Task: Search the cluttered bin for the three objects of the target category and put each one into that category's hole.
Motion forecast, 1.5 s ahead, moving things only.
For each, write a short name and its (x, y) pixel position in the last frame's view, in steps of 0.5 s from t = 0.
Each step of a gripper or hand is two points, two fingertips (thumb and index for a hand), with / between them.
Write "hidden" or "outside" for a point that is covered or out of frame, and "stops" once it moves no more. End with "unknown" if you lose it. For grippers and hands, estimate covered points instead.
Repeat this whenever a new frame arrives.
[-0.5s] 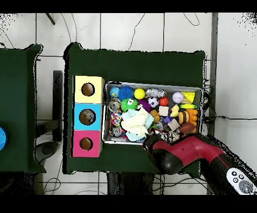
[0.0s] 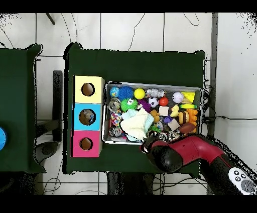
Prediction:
cream cloth: (135, 124) (133, 125) (131, 124) (128, 123)
robot hand: (152, 133)/(143, 139) (144, 131)/(134, 141) (131, 126)/(122, 135) (124, 121)/(114, 130)
gripper: (146, 136)/(146, 136) (137, 137)/(137, 137) (124, 132)/(124, 132) (113, 121)/(113, 121)

